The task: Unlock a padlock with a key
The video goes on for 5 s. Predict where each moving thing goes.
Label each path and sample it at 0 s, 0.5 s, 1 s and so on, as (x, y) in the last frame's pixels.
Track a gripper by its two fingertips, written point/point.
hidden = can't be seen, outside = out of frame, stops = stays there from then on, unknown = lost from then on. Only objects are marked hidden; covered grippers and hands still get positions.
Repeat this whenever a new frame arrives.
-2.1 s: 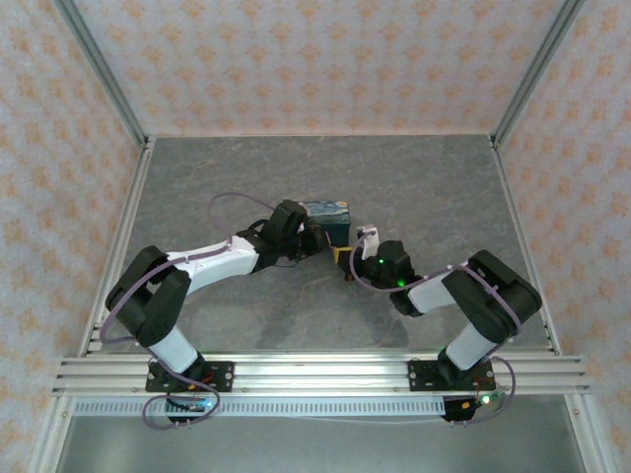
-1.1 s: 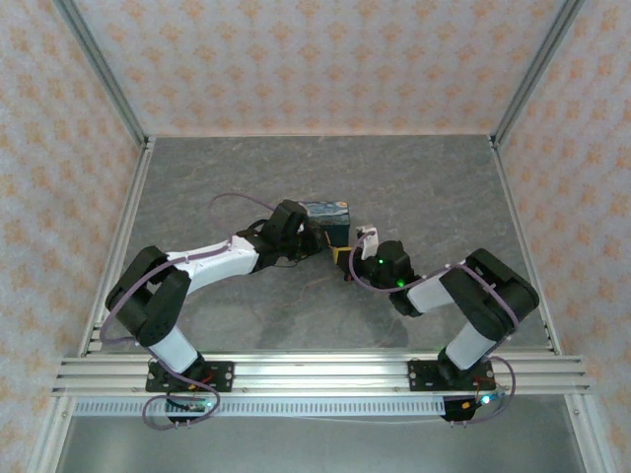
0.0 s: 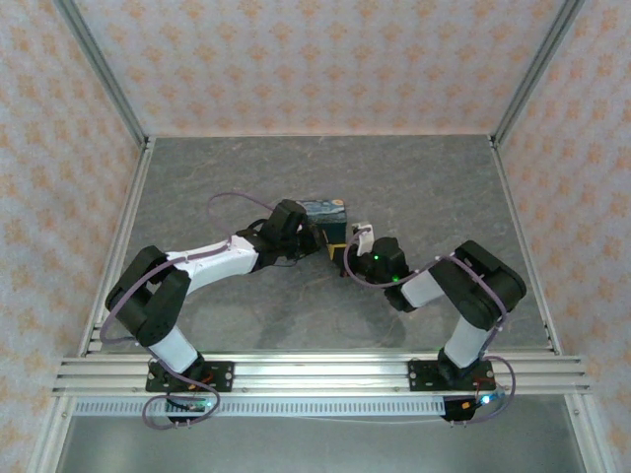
Starry Night tin box: (317, 222) (314, 221) (310, 220) (306, 219) (303, 219) (300, 220) (298, 221) stops
robot's left gripper: (321, 248)/(327, 245) (319, 244)/(325, 241) (318, 240)/(324, 238) (314, 251)/(325, 246) (297, 250)/(309, 242) (298, 261)/(307, 252) (301, 258)/(309, 249) (303, 255)/(307, 250) (302, 254)/(303, 252) (300, 257)/(301, 255) (297, 258)/(298, 257)
robot's right gripper: (326, 252)/(326, 252) (321, 247)/(321, 247) (319, 243)/(319, 243) (318, 250)/(318, 250) (314, 255)/(314, 255) (309, 258)/(309, 258) (306, 259)/(306, 259) (302, 258)/(302, 258) (306, 254)/(315, 255) (318, 240)/(342, 229) (321, 239)/(348, 214)

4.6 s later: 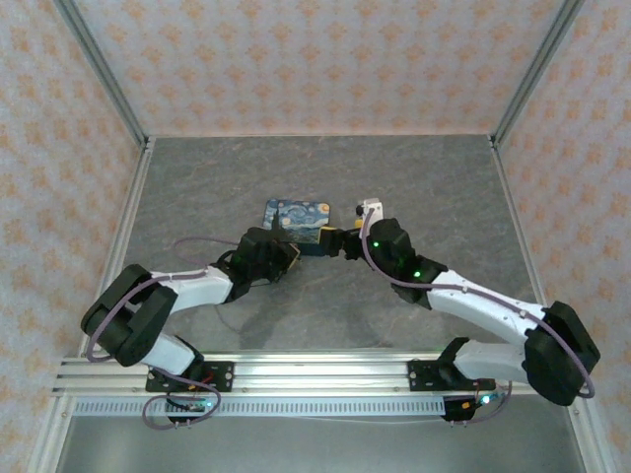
small silver key: (300, 259) hidden hidden hidden hidden hidden hidden hidden hidden (317, 255) (313, 255)
robot's left gripper: (298, 258)/(299, 257) (298, 258)/(299, 256) (301, 255)/(302, 253) (302, 256)/(303, 254) (301, 257)/(302, 255) (301, 257)/(302, 255) (301, 253)/(302, 252) (303, 252)/(305, 249) (295, 263)/(307, 248) (272, 255)/(290, 235) (265, 225)/(289, 209)
robot's right gripper: (319, 237)/(348, 222) (317, 251)/(342, 221) (304, 290)/(312, 255) (301, 273)/(306, 254) (298, 268)/(301, 258) (297, 261)/(297, 261) (298, 257)/(298, 257) (300, 254)/(300, 254) (313, 247)/(313, 247) (317, 251)/(318, 251) (321, 248)/(332, 246)

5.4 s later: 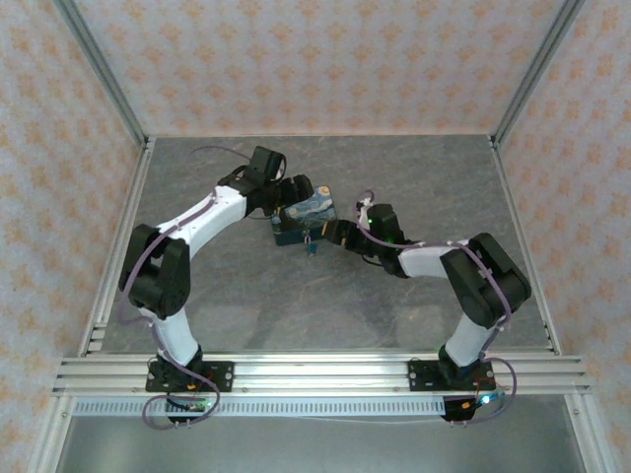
Starry Night tin box: (303, 216) (298, 218) (291, 224) stops
robot's left gripper: (286, 205)/(311, 195) (284, 218)/(308, 210) (280, 227)/(304, 218) (294, 225)/(317, 215) (296, 228)/(319, 217) stops
robot's right gripper: (319, 235)/(333, 235) (311, 226)/(327, 224) (311, 230)/(327, 225) (309, 247)/(321, 241) (305, 251)/(314, 244) (300, 251)/(307, 244) (302, 253)/(307, 248) (304, 256)/(308, 251) (306, 256)/(308, 254) (309, 254)/(309, 254) (311, 251)/(311, 251)

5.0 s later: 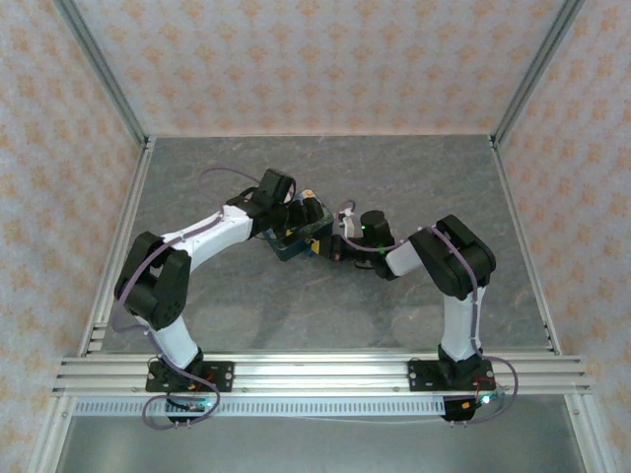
small blue padlock: (312, 249) (319, 244) (332, 244) (343, 267) (351, 296) (353, 308) stops
small silver key: (308, 256) (314, 251) (327, 250) (339, 273) (348, 302) (350, 316) stops
robot's left gripper: (300, 230)/(323, 220) (299, 230)/(323, 220) (295, 227)/(320, 217) (264, 222)/(295, 214) (245, 219)/(278, 215) (237, 215)/(272, 212) (233, 214)/(269, 211) (226, 212)/(263, 207) (213, 214)/(250, 208) (188, 225)/(225, 216) (180, 228)/(218, 224)
robot's right gripper: (311, 251)/(311, 251) (320, 245)/(320, 245) (332, 244)/(332, 244) (344, 265)/(344, 265) (352, 297)/(352, 297) (352, 307)/(352, 307) (345, 305)/(345, 305) (345, 296)/(357, 293) (372, 241)/(408, 235) (427, 229)/(464, 232) (421, 220)/(457, 221)

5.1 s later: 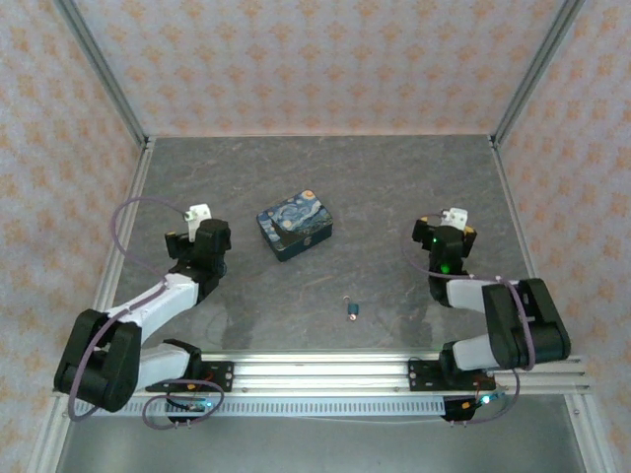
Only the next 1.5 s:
robot's left gripper: (180, 232)/(217, 227) (183, 224)/(219, 220) (190, 226)/(224, 224) (194, 220)/(228, 219)

